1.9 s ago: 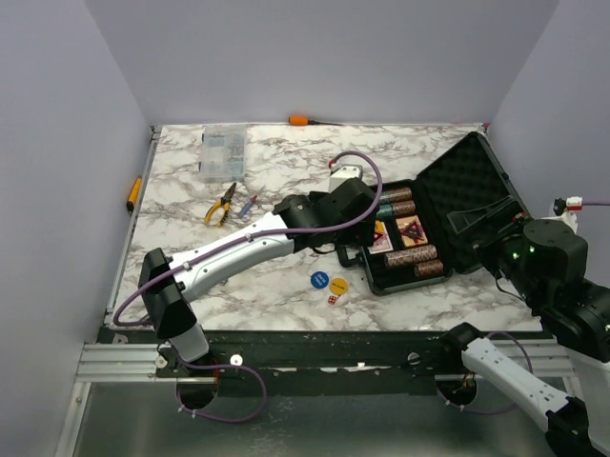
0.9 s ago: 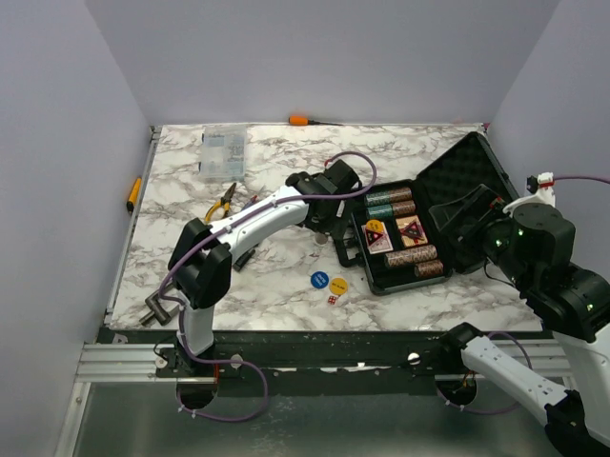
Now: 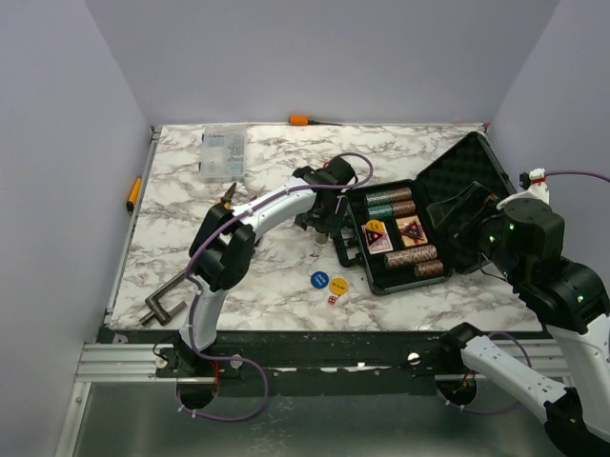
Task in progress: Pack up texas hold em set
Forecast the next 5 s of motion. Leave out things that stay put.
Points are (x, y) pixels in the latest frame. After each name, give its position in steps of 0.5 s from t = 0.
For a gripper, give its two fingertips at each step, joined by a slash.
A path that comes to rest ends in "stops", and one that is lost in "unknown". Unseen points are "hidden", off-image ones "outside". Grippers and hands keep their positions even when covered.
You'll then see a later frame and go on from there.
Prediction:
short brown poker chip stack: (321, 235) (321, 235) (321, 235) (321, 235) (318, 229) (324, 225) (338, 214) (356, 221) (371, 226) (374, 226) (378, 231)
robot's left gripper: (307, 228)/(330, 235) (313, 228)/(331, 233) (315, 230)/(329, 234) (315, 233)/(327, 236) (311, 229)/(324, 231) (317, 225)/(329, 226) (330, 216)/(341, 218) (353, 222)/(361, 226) (364, 226)/(373, 231) (369, 221)/(378, 226) (373, 223)/(383, 227)
robot's right gripper: (431, 205)/(462, 222) (431, 205)/(462, 222) (430, 205)/(461, 222) (431, 204)/(462, 221) (429, 198)/(458, 218) (422, 205)/(442, 234) (402, 213)/(408, 248) (378, 202)/(380, 236) (375, 203)/(376, 233) (374, 212)/(375, 233) (372, 211)/(374, 239)

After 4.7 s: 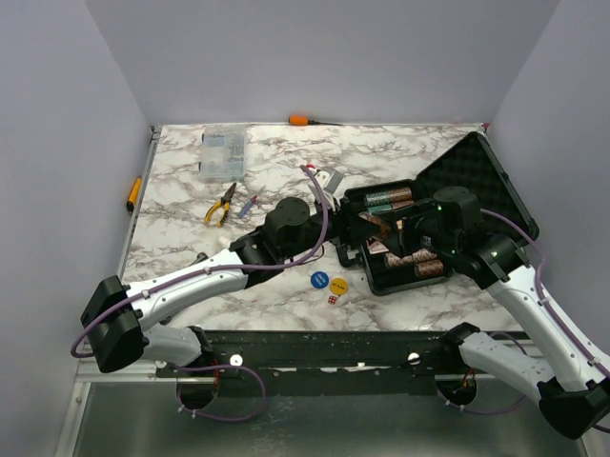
short brown poker chip stack: (376, 226) (378, 232) (378, 229) (378, 237) (385, 249) (392, 262) (398, 272) (403, 278) (406, 281) (404, 279) (399, 276)
robot's left gripper: (370, 222)/(380, 226) (374, 223)/(384, 228) (372, 218)/(382, 223) (369, 222)/(379, 225) (365, 235)/(375, 234) (379, 268)/(388, 262) (394, 268)/(403, 259) (395, 277)/(403, 268) (397, 282)/(403, 271) (395, 284)/(404, 266) (390, 282)/(398, 269)
robot's right gripper: (373, 214)/(375, 235) (371, 210)/(373, 241) (375, 215)/(376, 232) (377, 202)/(381, 233) (416, 205)/(430, 234) (429, 221)/(443, 250) (437, 228)/(450, 258) (434, 237)/(450, 266) (423, 237)/(443, 264) (416, 233)/(438, 258) (415, 231)/(437, 256)

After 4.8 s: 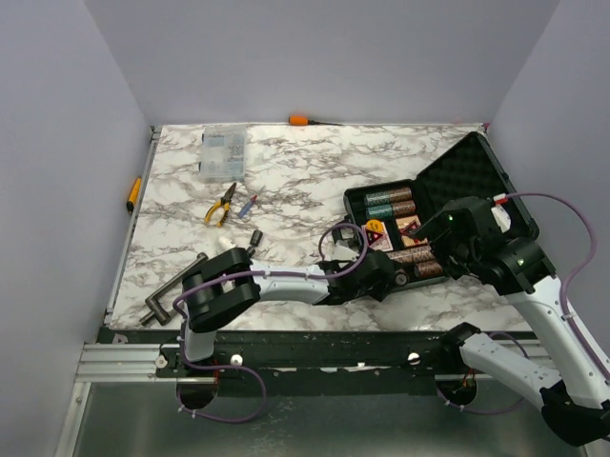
robot's left gripper: (393, 283)/(401, 265) (398, 271)/(402, 265) (419, 267)/(425, 259) (404, 255)/(414, 251) (393, 273)/(393, 273) (412, 272)/(412, 272) (422, 274)/(422, 274) (418, 269)/(419, 269) (380, 260)/(391, 262) (316, 267)/(345, 272) (305, 287)/(338, 296)
robot's right gripper: (415, 232)/(437, 257) (416, 232)/(439, 256) (431, 229)/(453, 255) (436, 237)/(459, 262) (442, 237)/(465, 262) (447, 238)/(472, 263) (449, 239)/(475, 263) (451, 238)/(478, 261) (447, 230)/(479, 254) (431, 237)/(463, 257) (413, 246)/(447, 262)

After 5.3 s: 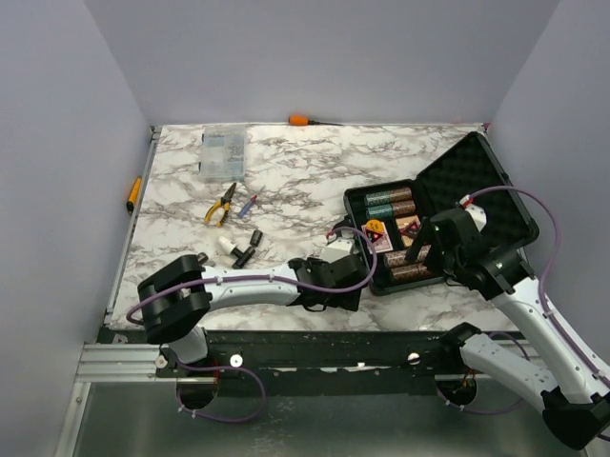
robot's left gripper: (322, 293)/(354, 300) (338, 298)/(367, 304) (342, 300)/(366, 304) (345, 301)/(354, 303) (347, 302)/(351, 303) (346, 302)/(349, 303) (341, 301)/(345, 302) (342, 297)/(345, 298) (362, 279)/(365, 280) (372, 246)/(375, 246) (368, 203)/(371, 202)
robot's right gripper: (409, 252)/(443, 266) (401, 242)/(434, 255) (397, 241)/(430, 253) (395, 241)/(428, 253) (394, 243)/(427, 254) (394, 242)/(425, 255) (396, 238)/(425, 253) (401, 229)/(428, 247) (413, 221)/(439, 241) (435, 201)/(463, 223) (440, 200)/(469, 221)

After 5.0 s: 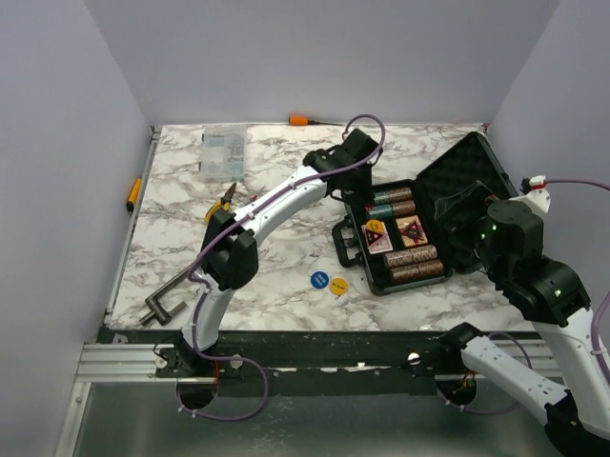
robot's left gripper: (368, 203)/(371, 203) (358, 188)/(361, 187) (362, 191)/(365, 189) (357, 197)/(359, 195) (354, 198)/(363, 190) (347, 199)/(364, 183) (302, 196)/(329, 187) (257, 248)/(291, 242) (255, 258)/(287, 261) (271, 272)/(300, 279) (302, 268)/(324, 284)
robot's right gripper: (440, 200)/(469, 221) (443, 203)/(475, 223) (444, 206)/(477, 225) (448, 207)/(482, 225) (449, 207)/(484, 225) (450, 207)/(485, 224) (451, 204)/(486, 222) (428, 209)/(460, 225) (374, 242)/(405, 250) (371, 245)/(401, 254) (389, 255)/(420, 264)

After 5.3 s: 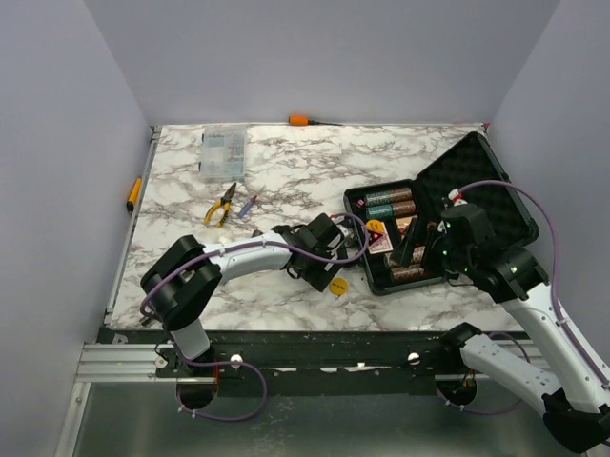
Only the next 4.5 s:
robot's left gripper: (304, 269)/(324, 287) (308, 270)/(327, 286) (312, 271)/(329, 287) (317, 277)/(329, 287) (318, 279)/(329, 288) (312, 287)/(324, 296) (314, 277)/(324, 285) (275, 256)/(298, 262) (266, 255)/(291, 256) (261, 245)/(282, 243)
robot's right gripper: (393, 256)/(425, 264) (395, 259)/(428, 266) (396, 261)/(430, 267) (397, 261)/(430, 267) (397, 261)/(430, 267) (396, 261)/(430, 267) (384, 255)/(415, 260) stops

